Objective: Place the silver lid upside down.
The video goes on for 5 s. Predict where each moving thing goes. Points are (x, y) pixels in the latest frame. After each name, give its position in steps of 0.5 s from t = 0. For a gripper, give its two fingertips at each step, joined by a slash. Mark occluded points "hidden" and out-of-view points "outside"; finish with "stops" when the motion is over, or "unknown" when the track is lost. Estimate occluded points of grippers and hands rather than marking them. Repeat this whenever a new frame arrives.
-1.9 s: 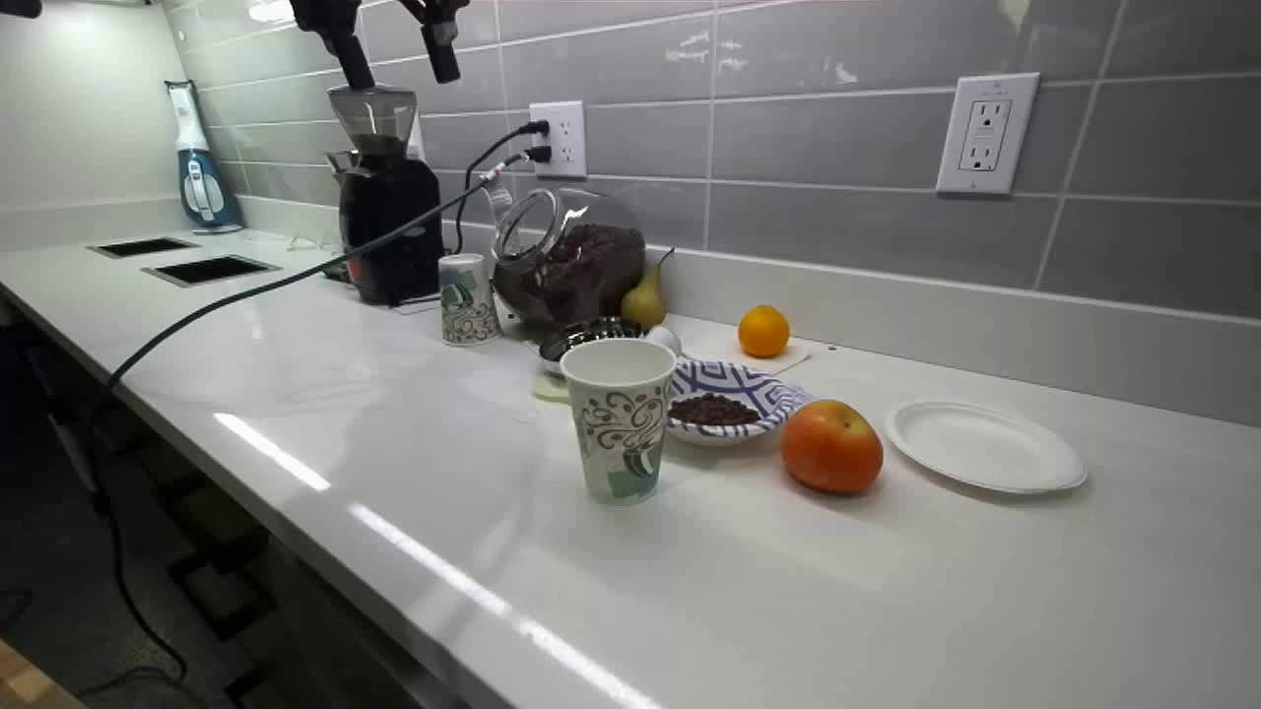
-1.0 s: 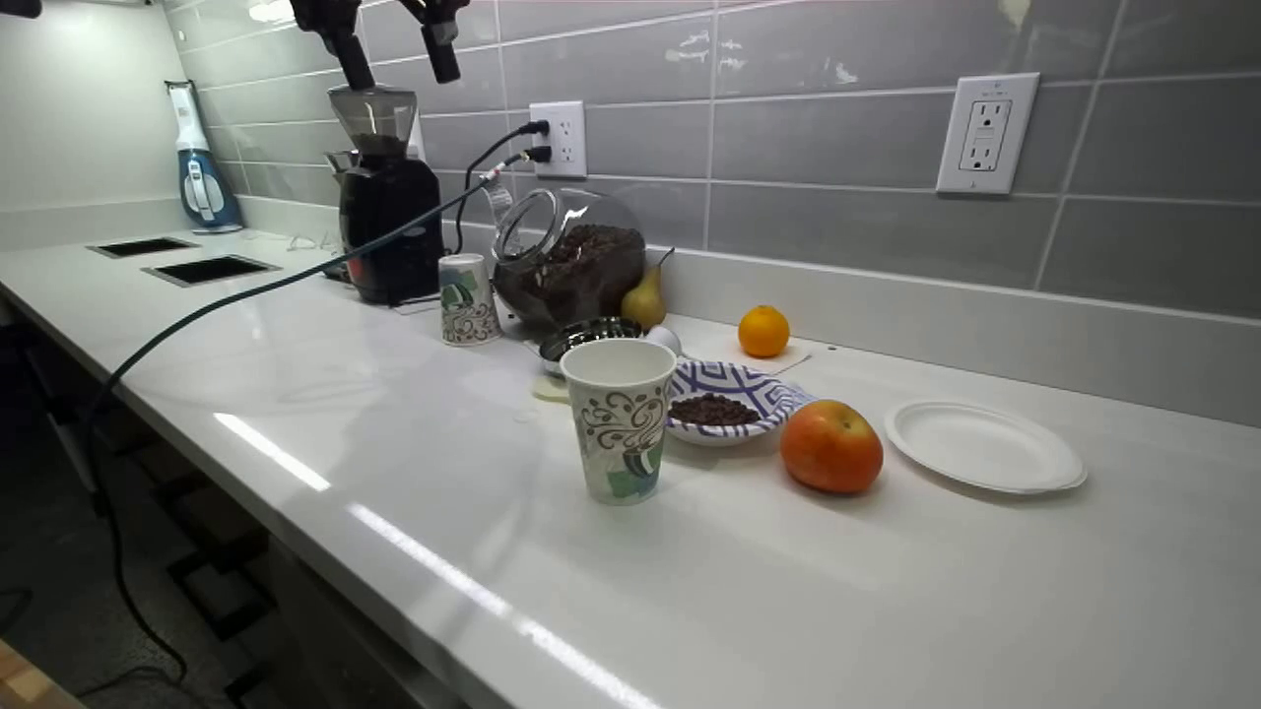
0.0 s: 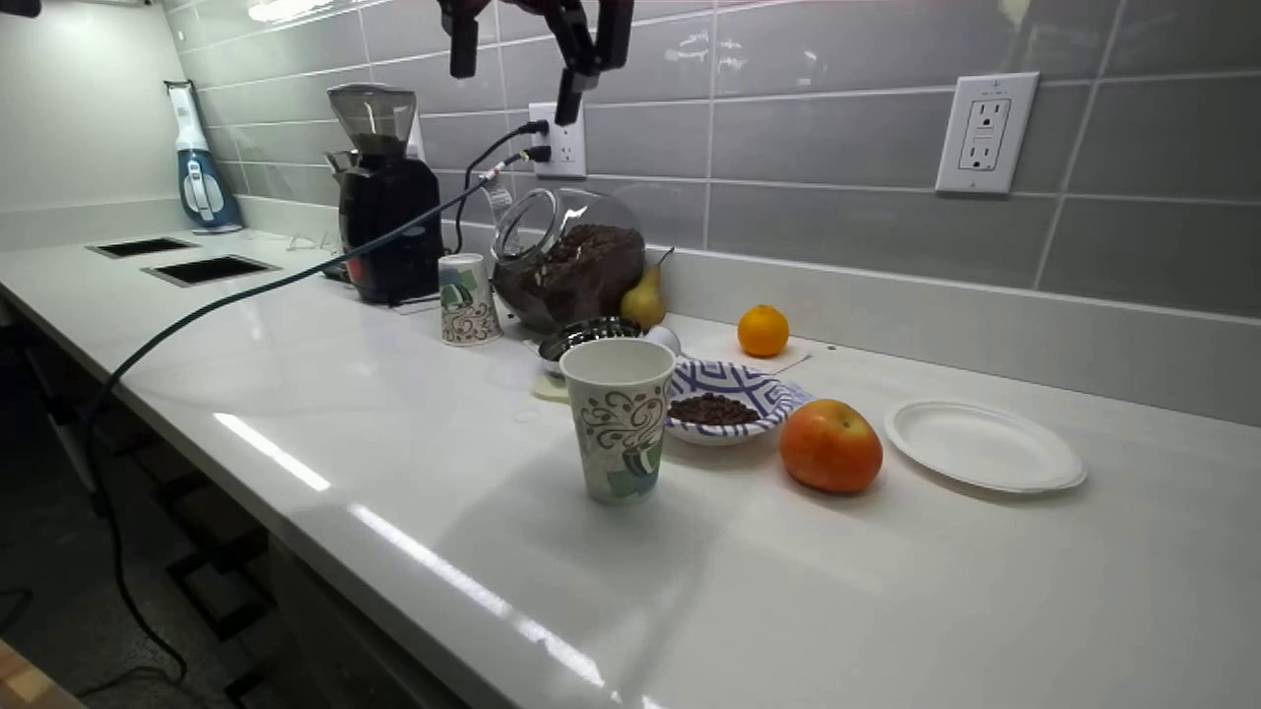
silver lid: (591, 349) (591, 349) (591, 349) (591, 349) (591, 349) (591, 349) (591, 349) (591, 349) (589, 351) (586, 352) (568, 337)
gripper: (567, 126)/(472, 83) (635, 228)/(545, 184) (699, 299)/(618, 254) (666, 296)/(593, 244) (646, 313)/(586, 248) (656, 341)/(601, 277) (655, 344)/(604, 289) (642, 355)/(609, 323) (642, 362)/(610, 331) (630, 357)/(611, 338) (622, 347)/(620, 345)

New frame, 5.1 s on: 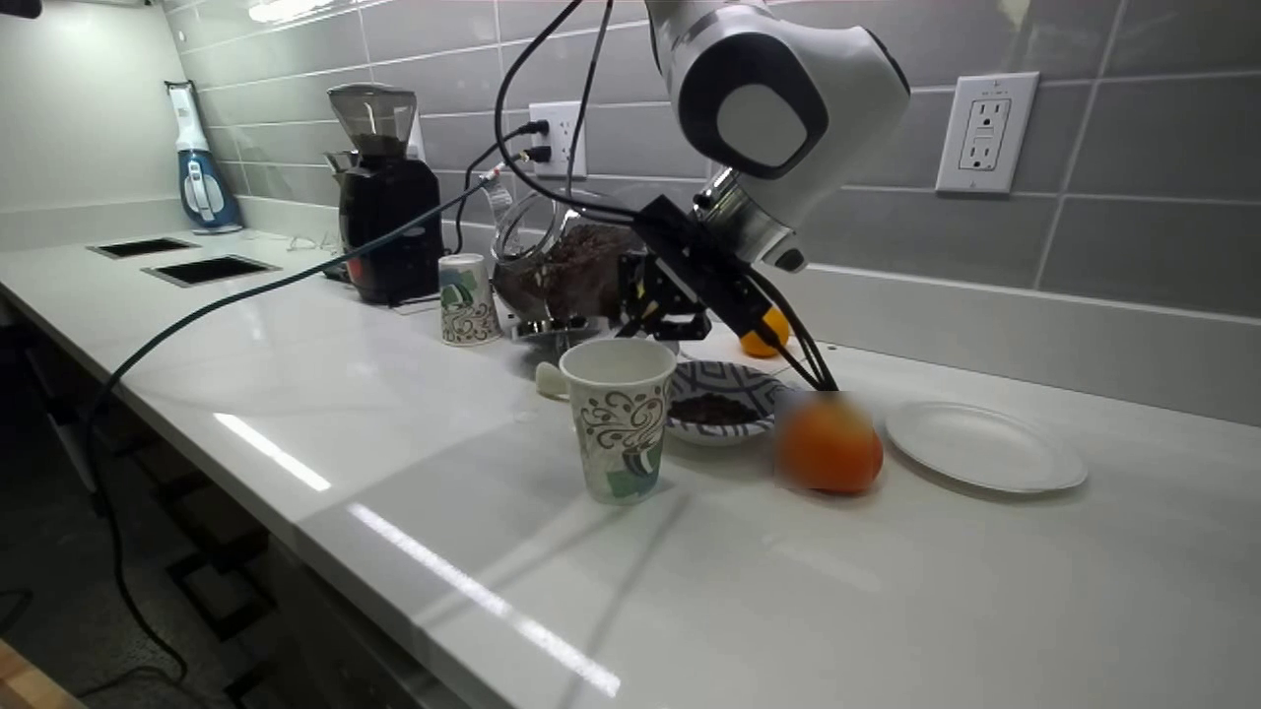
gripper: (621, 346)/(621, 345) (621, 342)/(621, 341) (624, 338)/(623, 338) (640, 333)/(640, 333) (629, 318)/(628, 318) (608, 287)/(582, 283) (679, 268)/(610, 239) (683, 289)/(604, 252) (661, 293)/(587, 257) (654, 301)/(599, 255) (609, 334)/(573, 283)

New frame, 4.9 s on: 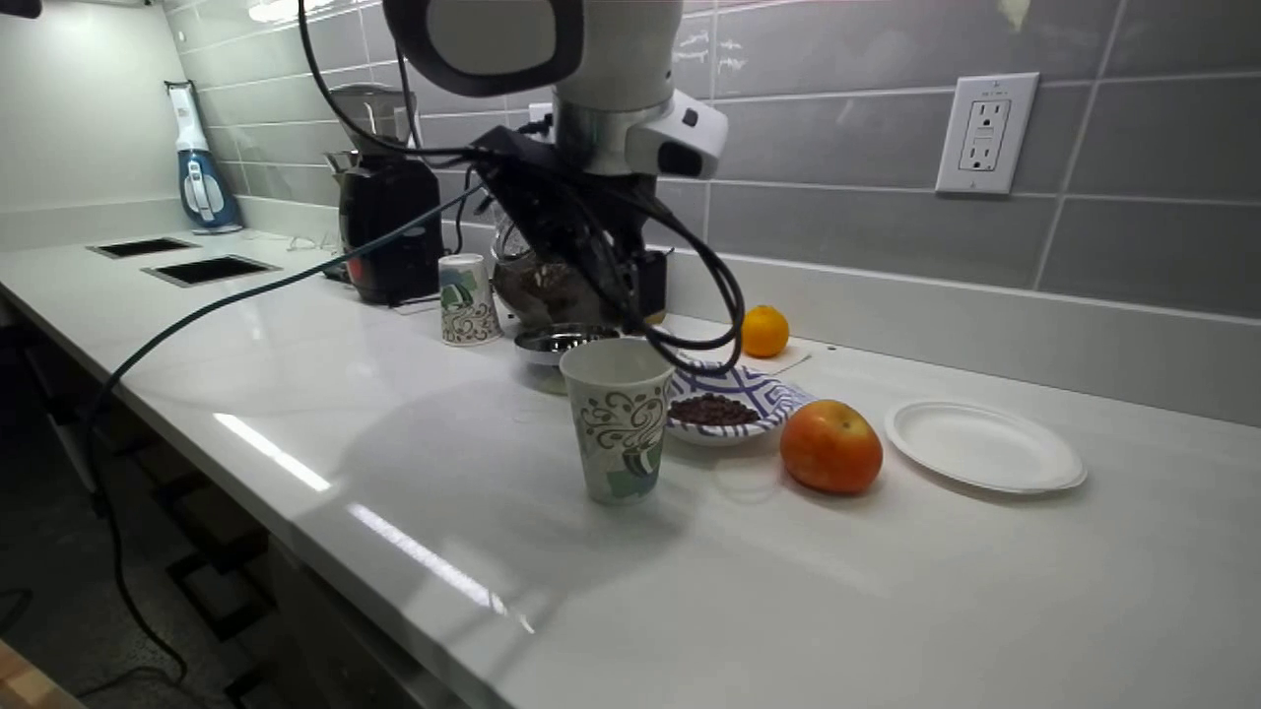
patterned paper cup: (619, 420) (619, 420) (619, 420) (619, 420) (619, 420) (619, 420) (630, 414) (640, 409) (651, 402) (665, 400) (690, 466)
gripper: (630, 330)/(590, 280) (569, 313)/(541, 257) (561, 309)/(537, 251) (544, 321)/(532, 260) (527, 339)/(536, 277) (543, 357)/(553, 294) (567, 384)/(564, 323) (579, 392)/(574, 333) (582, 390)/(575, 333) (581, 379)/(576, 341) (583, 352)/(581, 342)

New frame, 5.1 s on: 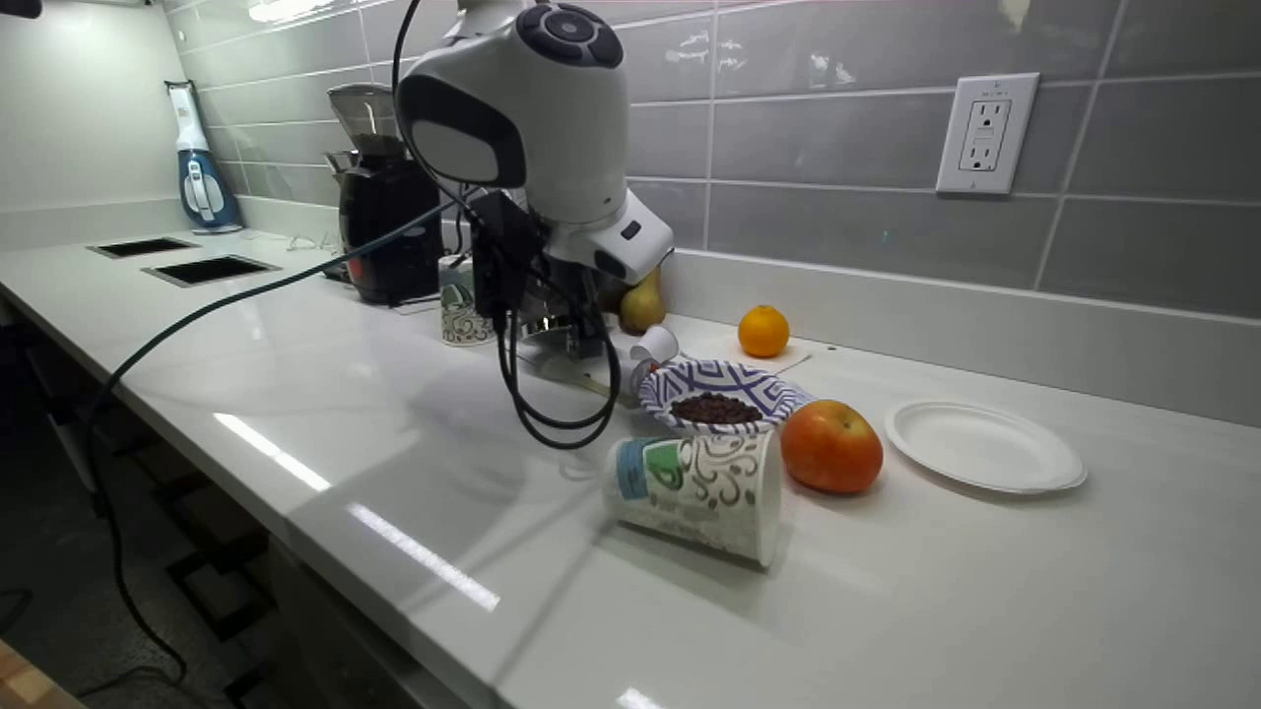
silver lid: (560, 331) (551, 327) (546, 329) (547, 345) (546, 309) (547, 277) (546, 295) (553, 300) (561, 305) (566, 308) (565, 320)
patterned paper cup: (697, 492) (639, 590) (585, 630) (606, 614) stops
gripper: (584, 344)/(582, 337) (575, 340)/(573, 334) (558, 334)/(556, 329) (563, 341)/(560, 338) (558, 280)/(553, 281) (559, 244)/(554, 248) (548, 278)/(543, 282) (554, 284)/(549, 289) (560, 273)/(556, 279) (564, 279)/(559, 287) (569, 274)/(557, 295)

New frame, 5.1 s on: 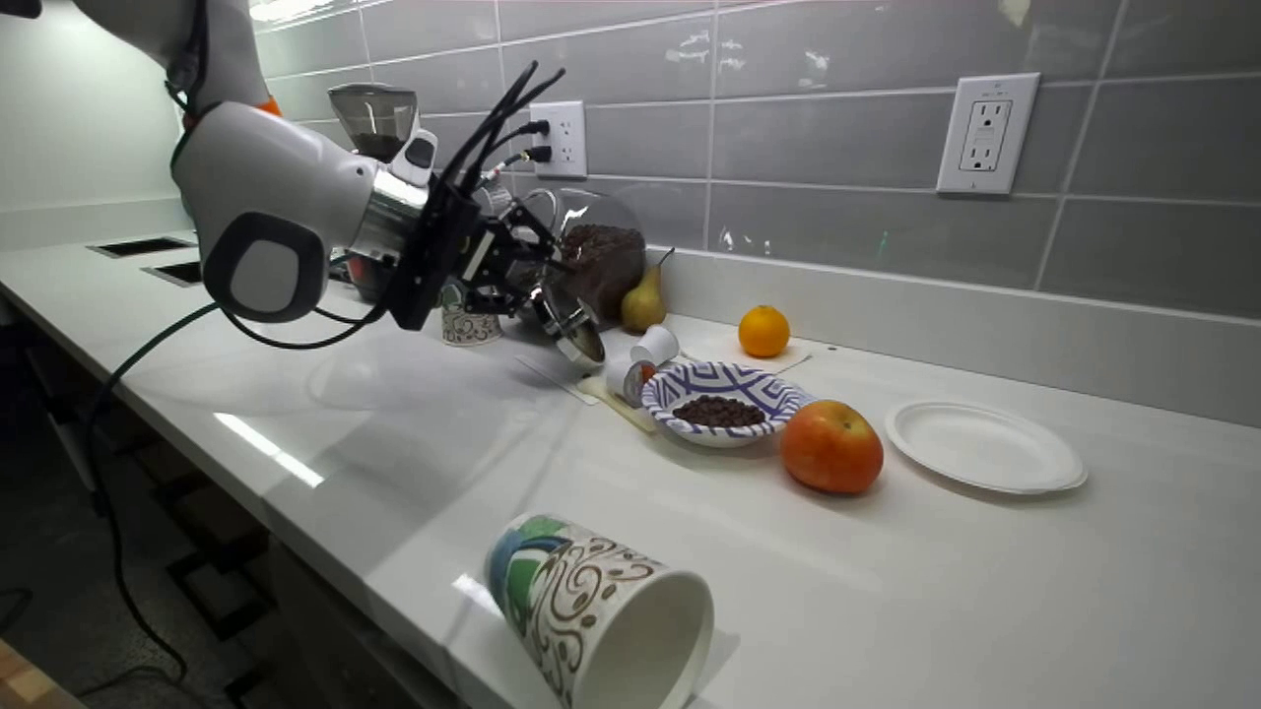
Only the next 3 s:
silver lid: (564, 323) (564, 330) (564, 336) (573, 347) (581, 356) stops
gripper: (570, 269)/(553, 298) (571, 253)/(541, 305) (568, 262)/(530, 315) (571, 286)/(528, 332) (567, 285)/(521, 327) (502, 246)/(449, 274) (470, 224)/(412, 234)

